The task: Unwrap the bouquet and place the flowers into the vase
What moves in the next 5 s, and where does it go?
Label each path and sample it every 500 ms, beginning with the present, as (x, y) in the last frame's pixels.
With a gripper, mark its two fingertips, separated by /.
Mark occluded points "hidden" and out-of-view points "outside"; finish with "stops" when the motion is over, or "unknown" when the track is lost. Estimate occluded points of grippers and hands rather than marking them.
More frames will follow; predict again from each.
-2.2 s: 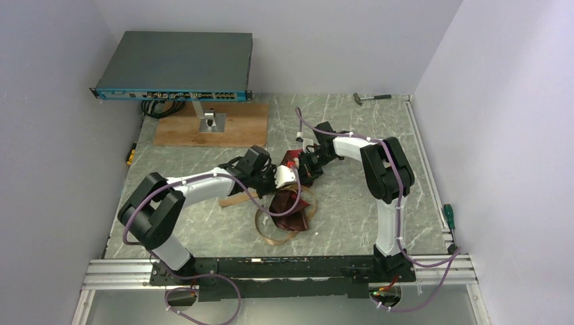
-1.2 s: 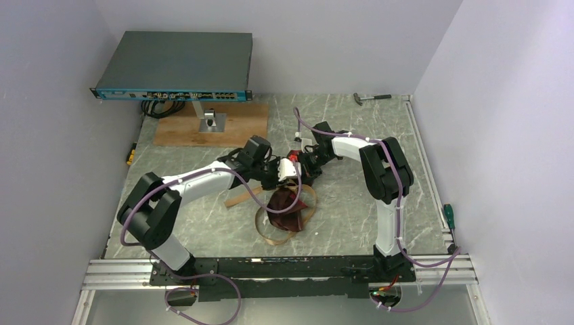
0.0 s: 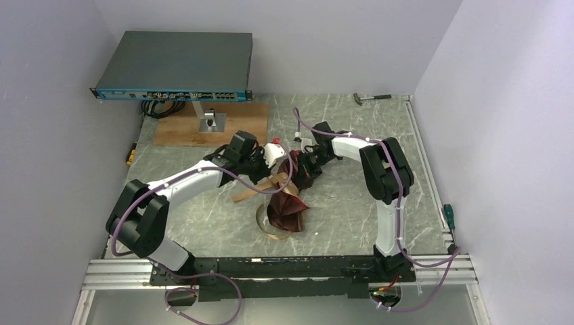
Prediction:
tan ribbon: (270, 198) (270, 194) (272, 192) (278, 196) (277, 198) (276, 197) (275, 197) (270, 192) (259, 191) (245, 186) (216, 148)
robot's left gripper: (270, 173)/(271, 174) (265, 176)/(265, 176) (254, 170)/(255, 171) (267, 167)/(269, 182) (277, 180)/(277, 180) (257, 164)/(257, 164) (251, 164)/(259, 178) (271, 180)/(271, 180) (221, 161)/(221, 161) (178, 157)/(178, 157) (155, 92)/(155, 92)

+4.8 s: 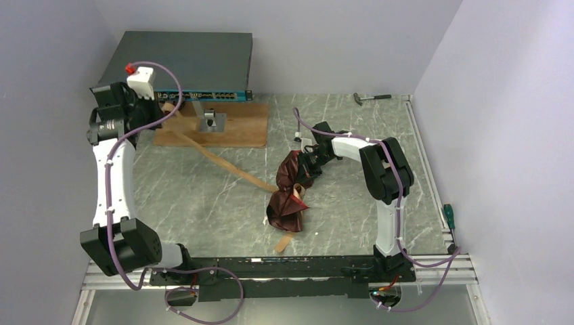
tan ribbon: (229, 167) (197, 121) (184, 112) (189, 133) (210, 164) (228, 187) (225, 193) (220, 195) (205, 195) (201, 200) (199, 205)
robot's left gripper: (164, 115)/(164, 115) (131, 50)/(131, 50) (87, 9)/(87, 9) outside (169, 124)/(169, 124) (215, 176)/(225, 193) (241, 175)/(245, 190) (237, 179)/(238, 182) (183, 175)/(183, 175) (189, 186)/(195, 206) (200, 196)/(207, 216)

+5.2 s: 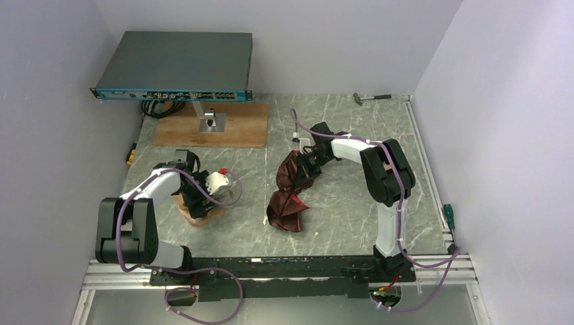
tan ribbon: (198, 207) (199, 198) (199, 189) (206, 192) (208, 190) (202, 184) (221, 131) (254, 111) (263, 113) (290, 108) (360, 104)
robot's left gripper: (198, 198)/(204, 216) (204, 196)/(204, 196) (202, 173)/(209, 183) (201, 186)/(213, 202) (203, 191)/(208, 204) (201, 193)/(201, 193) (216, 127)/(216, 127) (252, 98)/(252, 98) (269, 100)/(269, 100) (268, 98)/(273, 105) (267, 112)/(274, 129)
robot's right gripper: (296, 187)/(296, 186) (289, 187)/(299, 183) (288, 184)/(301, 179) (287, 178)/(301, 171) (286, 175)/(299, 168) (285, 162)/(297, 152) (276, 154)/(287, 141) (248, 139)/(258, 117) (250, 114)/(258, 105) (274, 102)/(275, 102) (358, 86)/(358, 86)

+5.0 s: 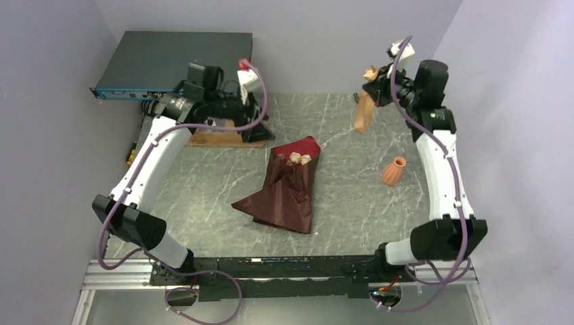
tan ribbon: (366, 103) (382, 118) (374, 129) stops
maroon and red wrapping paper: (285, 189) (285, 189) (285, 189) (286, 189) (288, 189) (290, 189) (290, 189) (290, 189) (293, 187) (301, 187) (310, 191)
robot's left gripper: (269, 119)/(275, 137) (261, 161)/(266, 180) (250, 171)/(257, 185) (248, 193)/(253, 203) (275, 185)/(275, 185) (320, 196)/(320, 199) (272, 139)/(277, 151) (241, 182)/(248, 191) (264, 206)/(264, 206) (315, 197)/(315, 198) (338, 190)/(334, 208)
robot's right gripper: (364, 86)/(364, 86) (377, 110)/(378, 110) (363, 127)/(380, 123) (364, 111)/(384, 104) (357, 119)/(374, 113) (353, 124)/(369, 118) (317, 147)/(328, 139) (288, 151)/(296, 141) (312, 138)/(324, 132) (332, 136)/(344, 128) (335, 144)/(347, 135)

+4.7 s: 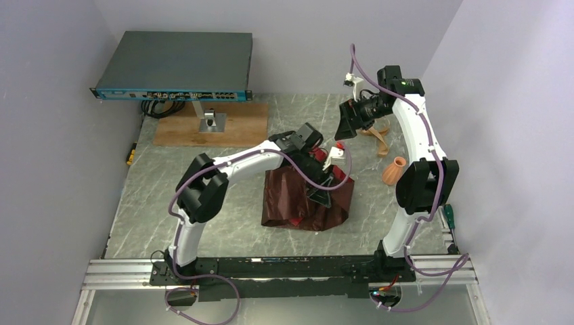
maroon and red wrapping paper: (305, 189) (316, 192) (315, 190) (314, 185) (312, 178) stops
bunch of cream and pink roses: hidden hidden (293, 173) (295, 169) (296, 160) hidden hidden hidden (295, 155) stops
robot's left gripper: (334, 193)/(331, 206) (330, 187)/(325, 206) (290, 183)/(290, 196) (272, 191)/(273, 196) (272, 165)/(275, 173) (276, 143)/(285, 161) (302, 145)/(314, 167) (278, 138)/(300, 153) (266, 142)/(291, 151) (250, 151)/(275, 155) (256, 154)/(279, 154)
robot's right gripper: (335, 138)/(348, 130) (333, 150)/(342, 142) (325, 187)/(329, 185) (325, 192)/(328, 191) (330, 177)/(334, 176) (323, 167)/(330, 165) (323, 178)/(329, 177) (327, 187)/(333, 186) stops

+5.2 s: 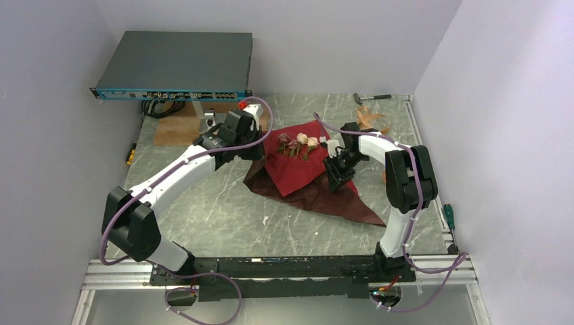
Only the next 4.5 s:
maroon and red wrapping paper: (309, 175) (307, 174) (304, 173) (301, 172) (300, 171) (300, 171) (300, 175) (299, 182) (295, 187) (291, 192)
robot's left gripper: (262, 153)/(265, 153) (227, 155)/(228, 156) (200, 151)/(207, 157) (216, 127)/(232, 149) (263, 157)/(262, 182) (285, 163)/(279, 185) (283, 169)/(283, 169) (269, 191)/(269, 191) (253, 223)/(253, 223) (247, 250)/(246, 251)
robot's right gripper: (330, 190)/(335, 188) (331, 190)/(335, 188) (331, 190)/(336, 188) (326, 189)/(334, 185) (323, 179)/(330, 175) (331, 163)/(339, 160) (332, 162)/(340, 160) (327, 163)/(334, 161) (321, 174)/(323, 173) (321, 167)/(322, 167)

